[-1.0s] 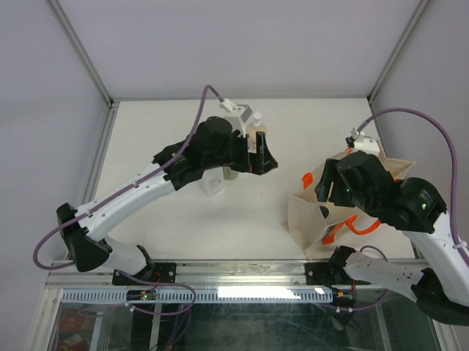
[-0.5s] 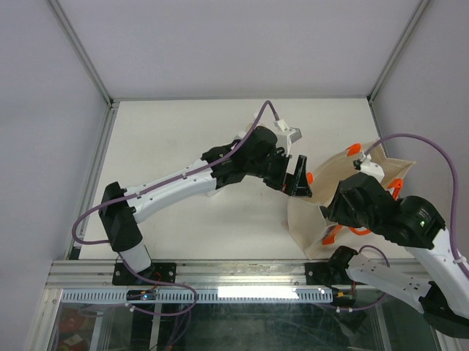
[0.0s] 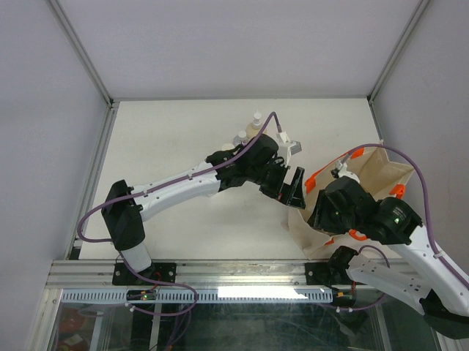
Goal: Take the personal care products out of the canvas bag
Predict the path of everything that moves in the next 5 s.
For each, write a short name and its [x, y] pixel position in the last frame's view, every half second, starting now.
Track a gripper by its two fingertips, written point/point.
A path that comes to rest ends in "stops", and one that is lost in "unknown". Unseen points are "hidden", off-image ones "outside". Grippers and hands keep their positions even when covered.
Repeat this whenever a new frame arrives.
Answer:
canvas bag with orange handles: [344, 201] [353, 213] [350, 211] [348, 207] [348, 207] [340, 201] [333, 195] stops
white bottle with dark cap: hidden hidden hidden hidden hidden hidden [317, 204] [325, 182] [305, 159] [242, 177] [197, 207]
robot's left gripper: [285, 197]/[305, 206] [277, 213]/[296, 225] [279, 211]/[297, 223] [280, 211]/[298, 223] [279, 212]/[297, 224] [279, 212]/[297, 224] [281, 205]/[300, 217] [278, 178]/[300, 188] [249, 136]/[273, 142] [209, 121]/[237, 123] [158, 115]/[187, 111]
robot's right gripper: [308, 223]/[319, 225] [307, 216]/[331, 223] [304, 214]/[328, 225] [302, 208]/[327, 223] [306, 210]/[325, 224] [304, 204]/[327, 214] [309, 194]/[332, 202] [320, 174]/[346, 180] [312, 151]/[341, 149] [251, 152]/[273, 143] [195, 197]/[212, 183]

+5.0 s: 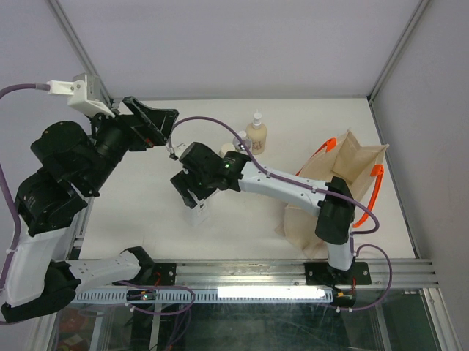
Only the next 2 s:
white bottle with dark cap: [197, 207] [192, 197] stops
robot's left gripper: [148, 115]/[177, 110] [138, 122]/[168, 117] [137, 127]/[166, 122] [144, 129]/[174, 125] [176, 121]/[209, 121]
robot's right gripper: [188, 201]/[204, 187] [181, 193]/[197, 180] [177, 195]/[197, 178] [198, 160]/[224, 145] [290, 117]/[323, 112]

